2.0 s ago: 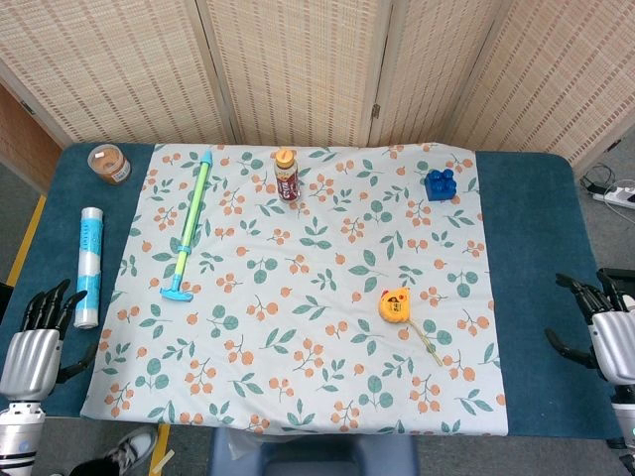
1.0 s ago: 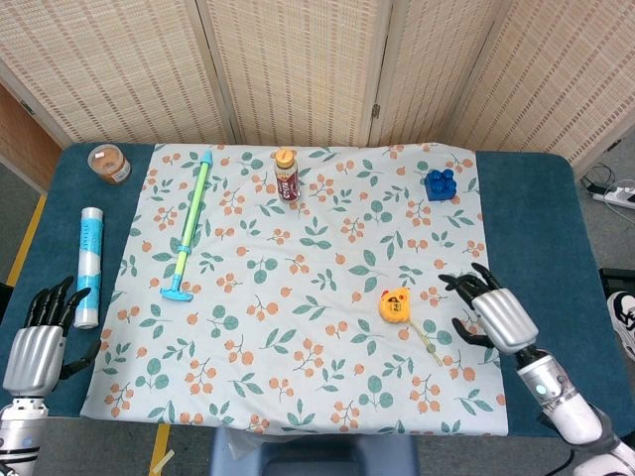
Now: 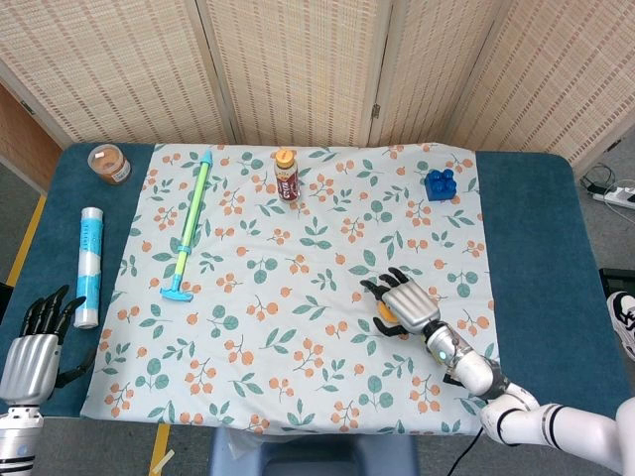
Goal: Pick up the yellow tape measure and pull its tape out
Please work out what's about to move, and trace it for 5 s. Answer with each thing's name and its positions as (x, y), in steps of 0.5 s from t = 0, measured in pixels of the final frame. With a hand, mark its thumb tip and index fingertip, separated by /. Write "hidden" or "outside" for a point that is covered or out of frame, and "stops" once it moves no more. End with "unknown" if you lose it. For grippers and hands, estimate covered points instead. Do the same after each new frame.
yellow tape measure: (393, 307) (407, 318) (407, 315) (399, 321) (404, 326) (404, 326) (401, 322) (398, 316) (395, 292) (398, 272) (401, 266)
right robot hand: (374, 318)/(361, 283) (393, 336)/(375, 298) (417, 324)/(405, 285) (393, 334)/(378, 296) (405, 330)/(394, 290) (418, 339)/(411, 289) (410, 340)/(402, 292) (402, 333)/(395, 286) (395, 302)/(392, 253) (405, 275)/(408, 226) (403, 282)/(405, 234)

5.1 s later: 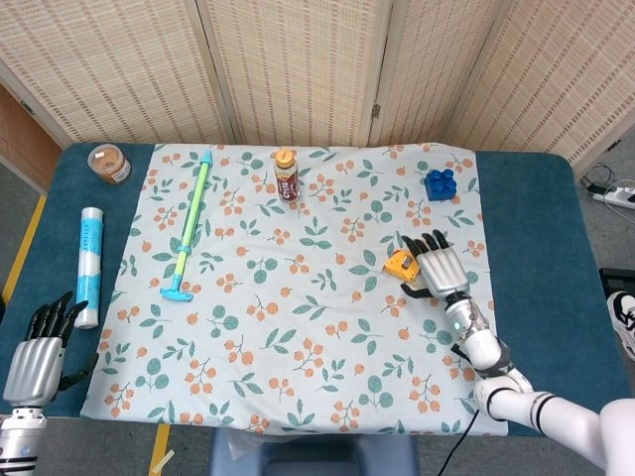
yellow tape measure: (402, 266) (401, 266) (398, 286) (398, 293) (397, 296) (397, 294) (397, 294) (397, 294) (398, 294) (399, 294) (381, 294)
left robot hand: (97, 353)/(87, 301) (97, 355)/(87, 303) (100, 354)/(90, 302) (100, 355)/(90, 303) (97, 356)/(87, 304) (99, 357)/(89, 304) (97, 357)/(87, 304) (99, 359)/(89, 305) (99, 360)/(88, 305) (98, 360)/(87, 305) (129, 333)/(120, 276)
right robot hand: (402, 285)/(403, 237) (400, 285)/(402, 240) (400, 305)/(396, 258) (394, 313)/(388, 266) (381, 323)/(372, 276) (395, 311)/(391, 264) (390, 308)/(389, 271) (390, 309)/(389, 273) (397, 307)/(389, 273) (403, 305)/(389, 275) (383, 308)/(371, 275)

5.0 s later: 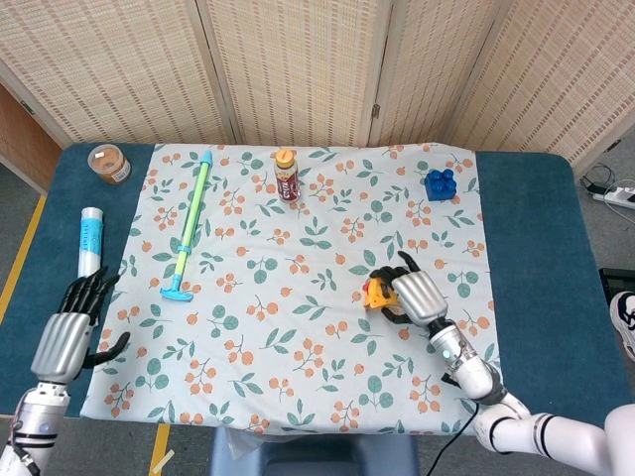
yellow tape measure: (381, 294) (328, 288) (296, 284) (284, 288) (283, 290) (284, 290) (283, 290) (286, 289) (288, 285) (296, 281) (321, 279)
left robot hand: (129, 333)/(120, 276) (204, 313)/(206, 255) (256, 311)/(265, 254) (282, 310)/(296, 254) (286, 310)/(299, 253) (282, 307)/(292, 250) (277, 302)/(287, 254) (268, 294)/(279, 259) (252, 282)/(263, 271) (241, 275)/(248, 274) (213, 263)/(220, 261)
right robot hand: (383, 308)/(371, 275) (329, 305)/(322, 267) (297, 302)/(291, 263) (285, 306)/(282, 265) (284, 308)/(281, 268) (284, 309)/(280, 270) (286, 308)/(280, 269) (287, 307)/(282, 269) (290, 303)/(285, 264) (298, 299)/(293, 260) (323, 297)/(317, 258)

